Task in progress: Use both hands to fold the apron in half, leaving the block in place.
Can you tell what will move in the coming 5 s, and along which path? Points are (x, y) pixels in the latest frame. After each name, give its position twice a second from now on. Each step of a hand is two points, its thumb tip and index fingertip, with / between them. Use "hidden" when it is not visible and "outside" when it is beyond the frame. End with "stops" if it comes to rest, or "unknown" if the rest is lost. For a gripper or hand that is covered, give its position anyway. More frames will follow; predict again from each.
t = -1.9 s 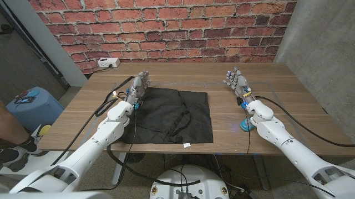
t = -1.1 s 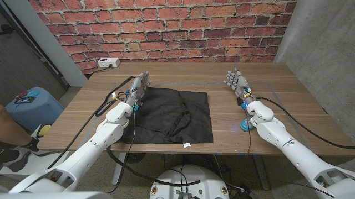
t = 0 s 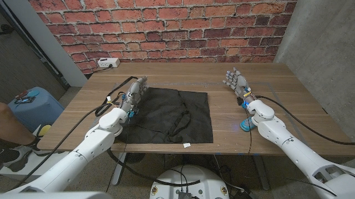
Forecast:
left robot hand: (141, 79)/(145, 76) (140, 80)/(144, 77) (141, 80)/(143, 78) (141, 86)/(141, 83) (141, 91)/(139, 87) (139, 96)/(137, 91) (138, 101)/(134, 96) (136, 106)/(133, 100) (134, 111)/(132, 104) (133, 116)/(130, 108) (130, 119)/(128, 111)
right robot hand: (228, 72)/(234, 68) (227, 72)/(232, 67) (226, 72)/(231, 67) (225, 72)/(231, 67) (224, 72)/(230, 67) (223, 71)/(228, 67) (222, 70)/(227, 66) (218, 70)/(222, 66) (216, 71)/(220, 67) (215, 72)/(218, 67) (213, 73)/(215, 69)

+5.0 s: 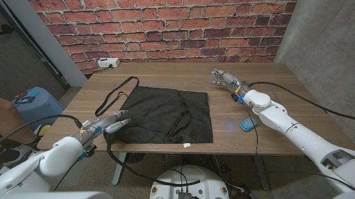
left robot hand: (130, 119)/(128, 111) (129, 124)/(125, 114) (126, 125)/(122, 115) (124, 127)/(119, 116) (125, 128)/(120, 116) (127, 128)/(122, 117) (128, 129)/(123, 118) (129, 129)/(125, 120) (131, 129)/(127, 122) (132, 130)/(129, 122) (134, 130)/(130, 122)
right robot hand: (213, 73)/(215, 69) (211, 74)/(211, 70) (211, 76)/(211, 72) (212, 78)/(211, 75) (212, 78)/(211, 75) (211, 80)/(209, 76) (208, 82)/(206, 78) (206, 82)/(203, 78) (203, 82)/(201, 78) (203, 83)/(200, 80) (204, 84)/(200, 83)

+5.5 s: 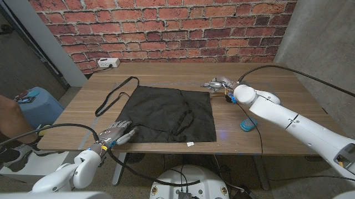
right robot hand: (205, 85)/(201, 86) (206, 86)/(202, 88) (207, 87)/(204, 90) (207, 88)/(205, 91) (207, 89)/(205, 92) (206, 91)/(204, 93) (206, 92)/(204, 94) (206, 92)/(204, 94) (205, 91)/(203, 93) (204, 91)/(201, 92) (203, 90)/(200, 92)

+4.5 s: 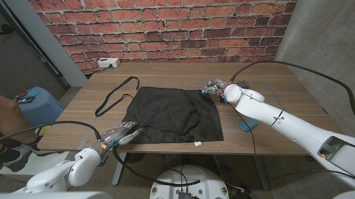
right robot hand: (204, 91)/(201, 92) (203, 90)/(200, 92) (202, 90)/(199, 91) (201, 88)/(198, 90) (200, 88)/(196, 88) (198, 87)/(194, 87) (195, 86)/(192, 87) (193, 85)/(189, 86) (190, 85)/(186, 85) (186, 83)/(182, 83) (182, 82)/(178, 82)

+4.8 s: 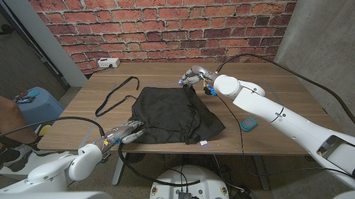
black apron: (170, 115) (170, 115) (169, 115) (168, 115) (167, 115) (165, 114) (165, 114) (163, 114) (163, 115) stops
right robot hand: (184, 82)/(180, 82) (179, 83)/(175, 82) (175, 83)/(170, 82) (170, 85)/(166, 84) (166, 84)/(161, 84) (160, 84)/(155, 83) (156, 84)/(151, 84) (152, 85)/(146, 87) (148, 86)/(143, 88) (145, 89)/(139, 90) (142, 91)/(136, 93)

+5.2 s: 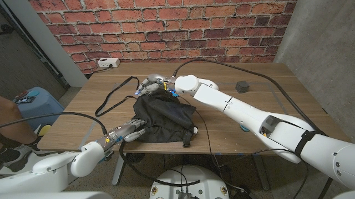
right robot hand: (141, 92)/(135, 93) (139, 93)/(134, 95) (137, 94)/(131, 96) (134, 94)/(128, 95) (132, 93)/(126, 95) (131, 93)/(124, 94) (131, 91)/(124, 92) (131, 89)/(125, 91) (132, 88)/(126, 90) stops

